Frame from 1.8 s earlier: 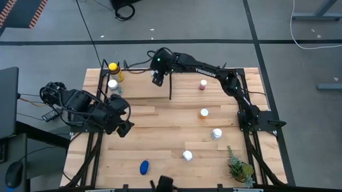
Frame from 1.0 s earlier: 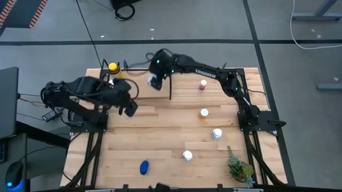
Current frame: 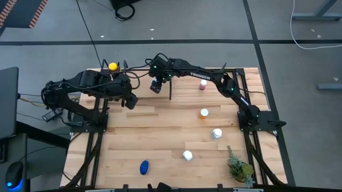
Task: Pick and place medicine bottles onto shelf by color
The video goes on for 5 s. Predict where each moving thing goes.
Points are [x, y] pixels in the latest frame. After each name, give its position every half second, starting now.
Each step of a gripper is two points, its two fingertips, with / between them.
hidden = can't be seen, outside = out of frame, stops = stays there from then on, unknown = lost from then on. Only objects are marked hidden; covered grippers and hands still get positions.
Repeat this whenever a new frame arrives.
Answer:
robot's left gripper: [124, 91]/[135, 99] [124, 91]/[135, 99] [125, 89]/[134, 99] [145, 82]/[150, 95] [156, 76]/[159, 88] [151, 73]/[153, 84] [151, 72]/[154, 83] [154, 77]/[156, 88] [154, 81]/[155, 91] [153, 82]/[155, 90] [150, 81]/[152, 87]
robot's right gripper: [152, 87]/[155, 81] [150, 88]/[155, 80] [153, 84]/[159, 76] [167, 70]/[175, 63] [190, 63]/[199, 54] [193, 69]/[200, 59] [195, 97]/[199, 90] [191, 104]/[196, 97] stops

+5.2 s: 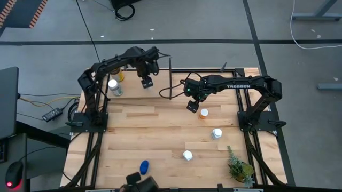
white round medicine bottle: [149, 83] [138, 77] [134, 75] [132, 74] stops
robot's left gripper: [146, 77]/[148, 83] [135, 71]/[138, 76] [131, 68]/[134, 73] [129, 67]/[132, 73] [129, 67]/[133, 73] [127, 62]/[133, 69] [135, 81]/[140, 89] [136, 107]/[142, 117] [133, 124]/[140, 135] [152, 141]/[156, 153] [178, 145]/[179, 158]
robot's right gripper: [191, 106]/[196, 98] [191, 106]/[196, 99] [191, 106]/[196, 99] [191, 106]/[196, 99] [191, 106]/[196, 99] [189, 105]/[194, 98] [189, 110]/[194, 102] [187, 121]/[193, 114] [183, 130]/[189, 125] [201, 153]/[207, 146] [207, 155]/[211, 146]

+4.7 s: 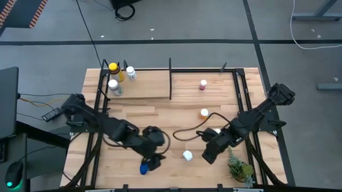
robot's left gripper: [163, 145]/[166, 157] [183, 144]/[183, 156] [188, 148]/[187, 160] [189, 149]/[187, 160] [190, 150]/[189, 161] [190, 151]/[189, 160] [187, 150]/[187, 158] [186, 152]/[185, 161] [180, 151]/[179, 162] [182, 153]/[182, 160] [188, 159]/[187, 159]

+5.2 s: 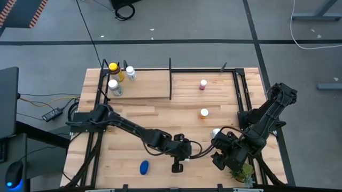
robot's left gripper: [188, 158]/[188, 158] [186, 159]/[186, 159] [187, 159]/[187, 159] [188, 159]/[188, 159] [187, 161]/[187, 161] [186, 164]/[186, 164] [181, 163]/[181, 163] [181, 162]/[181, 162] [171, 155]/[171, 155] [169, 152]/[169, 152] [164, 147]/[164, 147]

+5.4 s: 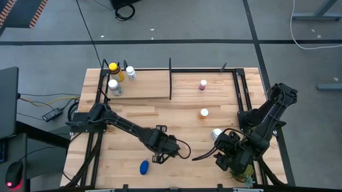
robot's left gripper: [160, 144]/[160, 144] [159, 140]/[159, 140] [159, 136]/[159, 139] [156, 131]/[155, 137] [159, 135]/[156, 145] [157, 128]/[155, 139] [159, 134]/[154, 145] [159, 132]/[154, 143] [158, 135]/[154, 144] [157, 137]/[154, 143] [150, 130]/[148, 136]

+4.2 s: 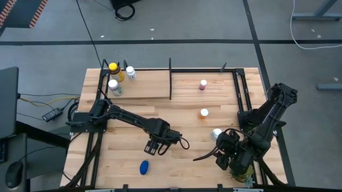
robot's left gripper: [157, 136]/[154, 143] [155, 136]/[152, 142] [151, 124]/[149, 131] [150, 105]/[150, 111] [135, 98]/[137, 103] [131, 87]/[134, 92] [127, 81]/[131, 86] [129, 83]/[132, 88] [128, 82]/[132, 89] stops
robot's right gripper: [213, 154]/[217, 146] [213, 154]/[217, 145] [213, 155]/[218, 146] [215, 151]/[219, 142] [211, 132]/[216, 124] [208, 109]/[214, 102] [206, 106]/[213, 99] [206, 107]/[213, 100] [206, 107]/[213, 100] [206, 108]/[213, 101] [207, 112]/[213, 105]

